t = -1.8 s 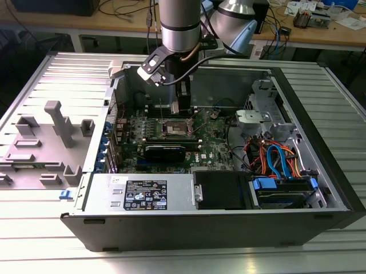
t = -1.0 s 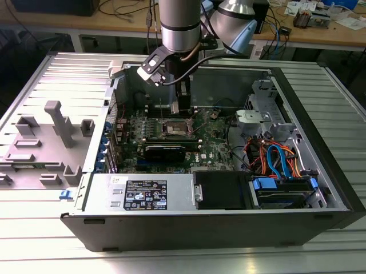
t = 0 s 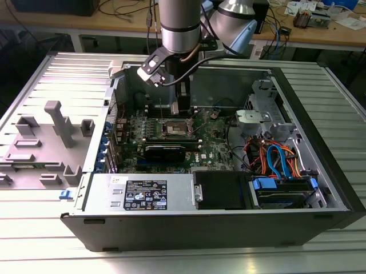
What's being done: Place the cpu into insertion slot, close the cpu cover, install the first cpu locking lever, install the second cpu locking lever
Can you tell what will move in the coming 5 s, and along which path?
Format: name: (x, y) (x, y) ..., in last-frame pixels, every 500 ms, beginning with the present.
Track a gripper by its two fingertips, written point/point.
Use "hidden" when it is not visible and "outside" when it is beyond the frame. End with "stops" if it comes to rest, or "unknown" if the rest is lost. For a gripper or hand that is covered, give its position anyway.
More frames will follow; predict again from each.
silver CPU chip: (181, 107) (180, 110) (179, 114) (179, 116) (179, 119) (178, 120) (178, 120) stops
gripper: (183, 115)/(182, 103) (183, 117)/(182, 106) (182, 121)/(181, 109) (182, 124)/(181, 112) (182, 126)/(181, 114) (182, 127)/(181, 115) (182, 127)/(181, 115) (182, 127)/(181, 116) (182, 128)/(181, 116) stops

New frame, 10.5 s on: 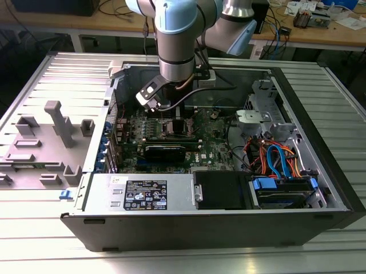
gripper: (178, 135)/(178, 123) (178, 135)/(178, 123) (178, 135)/(178, 123) (178, 135)/(178, 122) (178, 135)/(178, 122) (178, 133)/(178, 120) (178, 129)/(177, 118) (178, 125)/(177, 120) stops

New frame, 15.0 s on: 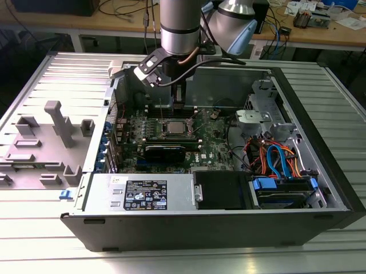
gripper: (178, 113)/(178, 112) (178, 112)/(178, 111) (178, 112)/(178, 111) (178, 111)/(178, 111) (178, 109)/(178, 109) (178, 108)/(178, 108) (179, 108)/(179, 108) (181, 108)/(181, 108) (181, 108)/(181, 108) (182, 108)/(182, 108) (184, 108)/(184, 108)

